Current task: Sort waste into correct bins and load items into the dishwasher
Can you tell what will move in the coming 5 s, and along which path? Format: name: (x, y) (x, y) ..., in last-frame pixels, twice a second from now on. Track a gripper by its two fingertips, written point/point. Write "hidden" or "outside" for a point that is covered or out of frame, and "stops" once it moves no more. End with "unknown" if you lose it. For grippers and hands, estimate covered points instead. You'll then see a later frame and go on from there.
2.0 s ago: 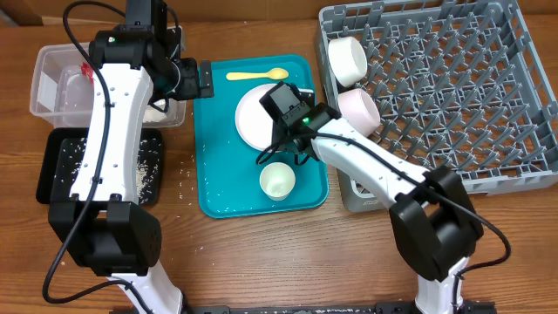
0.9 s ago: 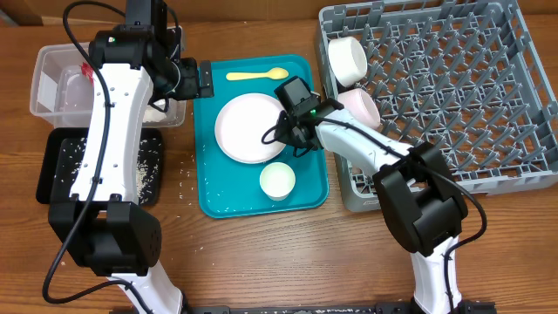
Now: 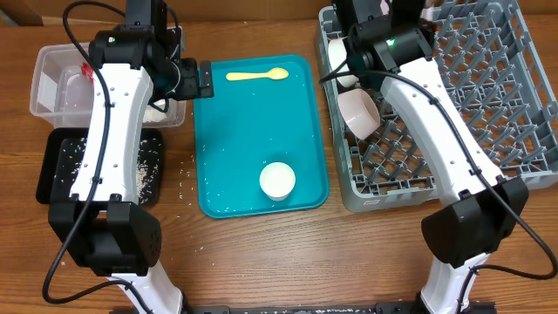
pink plate: (408, 7) (424, 32) (405, 65) (404, 72) stops
white cup: (277, 181) (277, 181) (277, 181) (277, 181) (277, 181) (277, 181) (274, 171) (263, 144) (238, 102) (237, 94) (237, 92)
robot's left gripper: (166, 95)/(210, 88) (166, 95)/(210, 88) (166, 95)/(210, 88) (166, 95)/(210, 88) (166, 95)/(210, 88) (192, 113)/(224, 106) (254, 180)/(271, 184) (248, 138)/(249, 138) (231, 100)/(231, 100) (238, 97)/(238, 97) (244, 103)/(242, 97)
robot's right gripper: (432, 31)/(432, 31) (445, 59)/(445, 59) (418, 73)/(426, 75) (369, 57)/(414, 65) (290, 86)/(325, 90) (305, 123)/(343, 127) (335, 110)/(375, 117) (306, 94)/(342, 98) (260, 88)/(275, 77) (246, 103)/(253, 88) (244, 102)/(249, 91)

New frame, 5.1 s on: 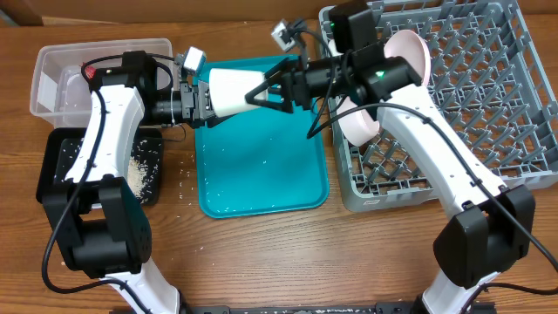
white cup: (236, 92) (341, 72) (365, 109) (388, 145) (397, 159) stops
yellow spoon: hidden (258, 75) (258, 75) (258, 75) (258, 75) (258, 75) (258, 75) (261, 76) (255, 94) (250, 140) (247, 154)
robot's left gripper: (244, 105)/(243, 98) (243, 106)/(243, 99) (230, 120)/(250, 121) (226, 122)/(251, 125) (223, 111)/(247, 116) (240, 61)/(263, 71) (246, 68)/(269, 72) (247, 68)/(270, 72) (246, 85)/(268, 89) (246, 136)/(267, 139) (220, 98)/(247, 96)
robot's right gripper: (250, 98)/(255, 87) (349, 77)/(360, 80) (403, 139)/(429, 145) (390, 157)/(418, 166) (382, 122)/(421, 132) (363, 122)/(402, 129) (363, 121)/(402, 128) (362, 120)/(401, 126) (362, 121)/(401, 127) (357, 118)/(395, 125) (299, 126)/(336, 125)

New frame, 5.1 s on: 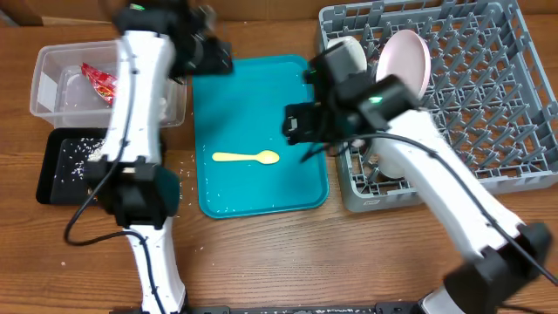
yellow spoon: (246, 157) (246, 157) (246, 157) (245, 156) (245, 153) (246, 151) (303, 127) (359, 104) (425, 117) (427, 127) (418, 133)
robot's left gripper: (198, 73)/(234, 69) (164, 53)/(207, 45) stops
robot's right gripper: (284, 131)/(319, 129) (249, 161)/(278, 169) (244, 158)/(269, 168) (257, 138)/(274, 147) (251, 137)/(263, 142) (250, 144)/(251, 144) (271, 129)/(272, 129) (378, 87)/(378, 87) (458, 116)/(458, 116) (439, 112)/(451, 136) (444, 102)/(465, 131)

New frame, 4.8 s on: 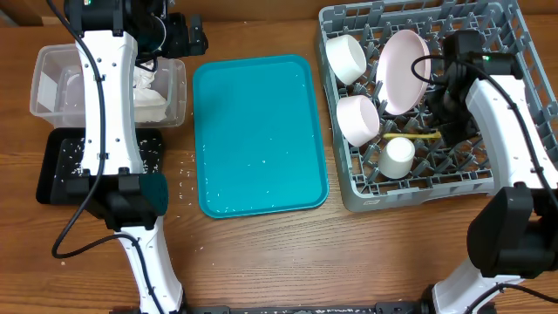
robot's left gripper: (165, 53)/(207, 44) (165, 53)/(207, 44) (165, 53)/(207, 44) (165, 53)/(207, 44) (165, 53)/(207, 44) (165, 53)/(207, 44) (165, 53)/(207, 44) (162, 55)/(205, 47) (130, 14)/(189, 22) (147, 139)/(199, 147) (154, 178)/(202, 183)
robot's right gripper: (440, 117)/(454, 140) (442, 98)/(482, 135) (487, 171)/(547, 194) (426, 156)/(477, 155) (403, 177)/(445, 174) stops

